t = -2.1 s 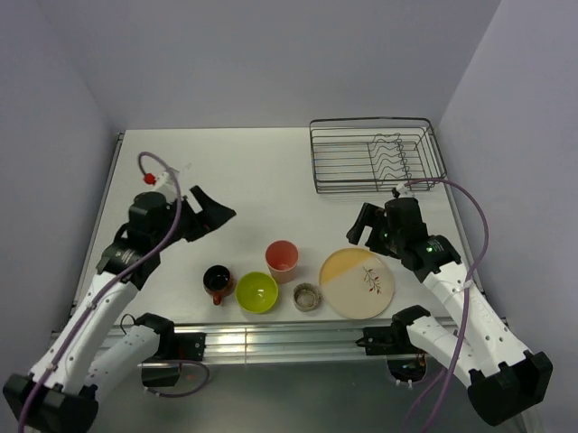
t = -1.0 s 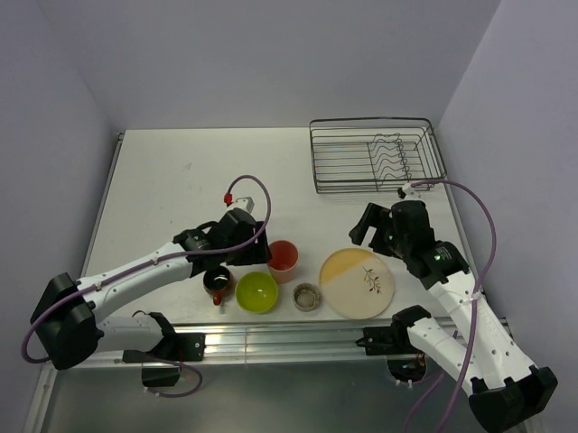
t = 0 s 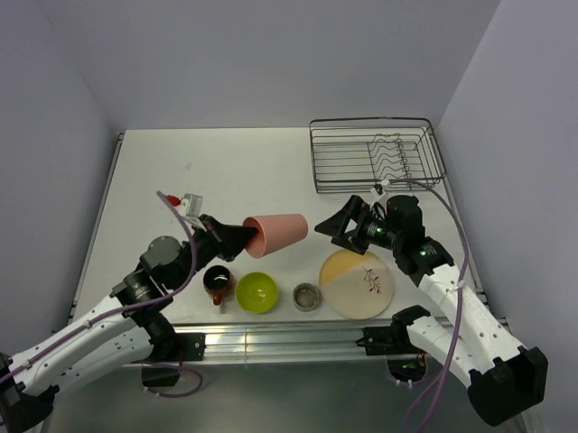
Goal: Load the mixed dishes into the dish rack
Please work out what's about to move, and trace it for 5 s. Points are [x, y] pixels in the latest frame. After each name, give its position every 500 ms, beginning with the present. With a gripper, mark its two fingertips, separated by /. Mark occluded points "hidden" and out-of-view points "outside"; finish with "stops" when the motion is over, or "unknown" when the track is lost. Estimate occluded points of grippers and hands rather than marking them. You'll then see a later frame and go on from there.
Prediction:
pink cup: [275, 234] [275, 221] [275, 216] [274, 215] [275, 211] [283, 190] [309, 132] [324, 122] [335, 129] [331, 140] [327, 148]
robot's left gripper: [256, 227]/[256, 228] [255, 216]/[255, 216] [255, 210]/[255, 211] [255, 211]/[255, 211] [250, 208]/[262, 213] [214, 204]/[235, 201] [207, 195]/[233, 189] [220, 208]/[249, 204] [224, 211]/[250, 207] [228, 209]/[253, 206] [229, 213]/[253, 209]
robot's right gripper: [316, 227]/[331, 239] [310, 202]/[308, 222] [302, 197]/[296, 218] [293, 196]/[288, 214] [290, 194]/[286, 210] [300, 177]/[301, 191] [317, 110]/[336, 119] [320, 104]/[344, 105] [330, 116]/[351, 116] [324, 130]/[345, 131] [318, 136]/[338, 135]

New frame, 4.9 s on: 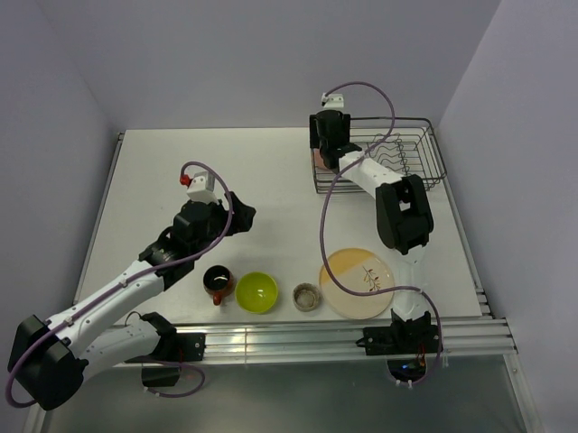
robot's left gripper: [229, 212]/[253, 209] [230, 214]/[255, 210] [232, 225]/[257, 221] [230, 240]/[254, 235] [206, 260]/[232, 248] [207, 267]/[230, 251] [210, 274]/[233, 258] [209, 266]/[233, 251] [233, 258]/[253, 256] [242, 263]/[258, 263] [240, 274]/[256, 273]
robot's right gripper: [318, 136]/[339, 135] [316, 136]/[339, 136] [313, 138]/[341, 137] [326, 122]/[356, 126] [321, 147]/[354, 152] [320, 168]/[352, 174] [326, 172]/[358, 179] [329, 182]/[360, 188] [331, 184]/[363, 190] [334, 187]/[366, 192] [336, 186]/[368, 189]

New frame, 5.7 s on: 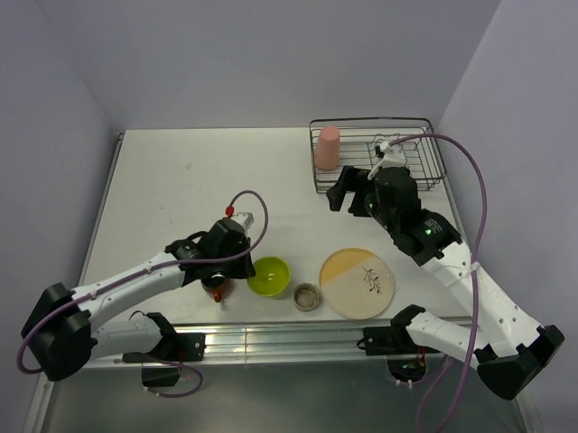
lime green bowl: [268, 276] [283, 243] [293, 221] [294, 217] [294, 215] [294, 214] [293, 213] [295, 211] [317, 188] [338, 166] [354, 153]
robot's left gripper: [254, 272]/[254, 272] [276, 217]/[276, 217] [284, 215]/[284, 215] [286, 212]/[286, 212] [286, 209]/[286, 209] [285, 207]/[285, 207] [282, 207]/[285, 208] [271, 204]/[285, 206] [231, 189]/[252, 186] [235, 206]/[256, 203] [238, 209]/[258, 206]
robot's right gripper: [329, 191]/[360, 194] [309, 212]/[334, 211] [303, 215]/[322, 213] [300, 217]/[315, 215] [299, 218]/[312, 219] [299, 218]/[311, 219] [298, 216]/[309, 218] [299, 215]/[311, 217] [307, 187]/[328, 190] [325, 154]/[349, 155] [343, 158]/[366, 156]

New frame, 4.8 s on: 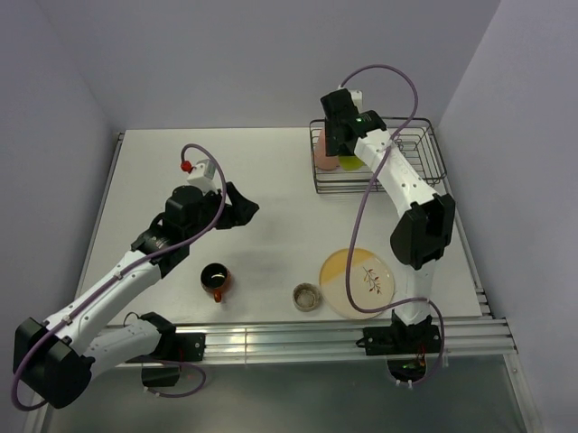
lime green bowl: [353, 151] [355, 158] [356, 165] [356, 166] [356, 169] stops
small speckled cup: [307, 297] [307, 297] [307, 297] [307, 297] [307, 297] [307, 297] [305, 287] [299, 264] [293, 241] [292, 233] [293, 233]
robot's left gripper: [237, 208]/[257, 206] [239, 210]/[259, 208] [245, 222]/[263, 220] [261, 238]/[280, 238] [267, 249]/[287, 250] [272, 256]/[293, 258] [280, 270]/[297, 273] [290, 293]/[295, 295] [291, 255]/[291, 256] [294, 235]/[294, 235] [296, 235]/[296, 234]
robot's right gripper: [339, 153]/[363, 152] [344, 160]/[366, 157] [345, 170]/[366, 166] [346, 171]/[367, 166] [345, 172]/[368, 167] [340, 172]/[365, 167] [333, 167]/[362, 166] [334, 199]/[364, 199] [316, 219]/[341, 219] [299, 223]/[311, 222] [297, 224]/[303, 223]

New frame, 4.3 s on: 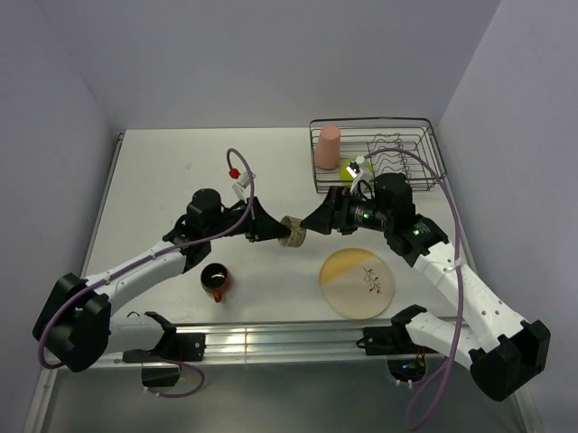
small speckled cup: [292, 232] [293, 234] [292, 232] [291, 230] [293, 221] [312, 182] [333, 158] [337, 162] [334, 170] [330, 172] [327, 173]
robot's left gripper: [290, 232]/[290, 232] [296, 236]/[296, 236] [296, 232]/[296, 232] [295, 230]/[295, 230] [295, 238]/[292, 226] [262, 203]/[276, 198] [219, 225]/[244, 215] [215, 237]/[239, 224] [211, 247]/[234, 230] [211, 256]/[234, 238] [203, 247]/[227, 229]
robot's right gripper: [302, 222]/[318, 222] [297, 224]/[305, 223] [294, 228]/[300, 227] [289, 230]/[295, 227] [289, 228]/[298, 226] [306, 177]/[328, 179] [323, 159]/[346, 159] [329, 162]/[350, 161] [325, 171]/[347, 170] [322, 177]/[342, 175] [317, 178]/[339, 175]

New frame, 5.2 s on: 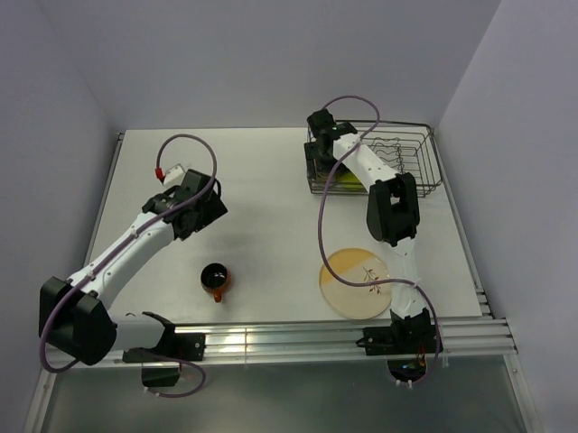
robot's left gripper: [191, 228]/[217, 211] [169, 223]/[197, 208] [173, 222]/[201, 208] [172, 224]/[200, 210] [182, 223]/[209, 210] [199, 240]/[227, 223] [202, 259]/[229, 242] [210, 268]/[235, 250] [215, 276]/[238, 261] [220, 276]/[233, 268] [235, 251]/[235, 250]
robot's right gripper: [316, 179]/[340, 175] [317, 178]/[342, 175] [309, 176]/[334, 173] [303, 173]/[321, 171] [317, 174]/[317, 174] [314, 188]/[334, 186] [318, 201]/[340, 199] [323, 204]/[345, 202] [326, 203]/[349, 202] [329, 201]/[352, 200] [316, 211]/[337, 209]

